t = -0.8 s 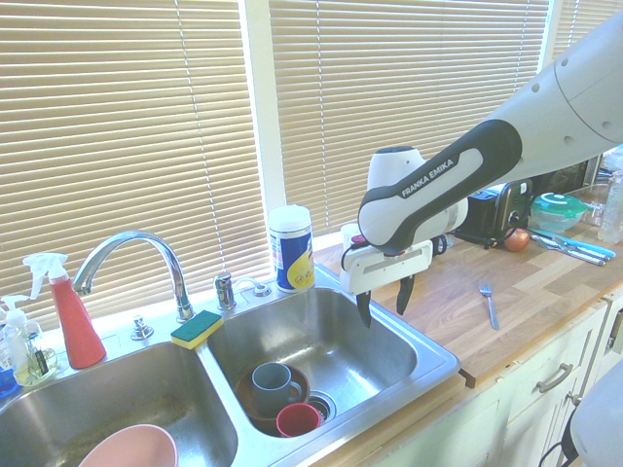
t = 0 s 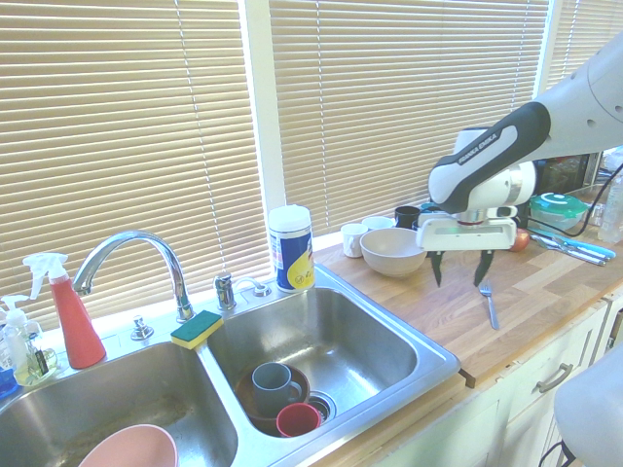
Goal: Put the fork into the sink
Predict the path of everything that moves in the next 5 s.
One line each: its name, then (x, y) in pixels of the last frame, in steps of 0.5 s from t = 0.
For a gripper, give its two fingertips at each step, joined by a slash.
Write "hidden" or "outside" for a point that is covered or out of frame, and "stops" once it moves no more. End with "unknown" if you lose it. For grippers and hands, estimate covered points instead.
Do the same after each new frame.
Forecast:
silver fork: (490, 305) (490, 305) (490, 305) (490, 305) (491, 306) (477, 266) (416, 234) (352, 303) (330, 358) (328, 389) (325, 400)
robot gripper: (439, 287)/(476, 286) (460, 294)/(496, 294) (475, 297)/(507, 297) (482, 299)/(500, 299) (487, 304)/(493, 304) (476, 265)/(481, 265) (415, 233)/(420, 233) (349, 302)/(354, 301) (326, 357)/(331, 355) (323, 389)/(327, 387) (322, 400)/(327, 398)

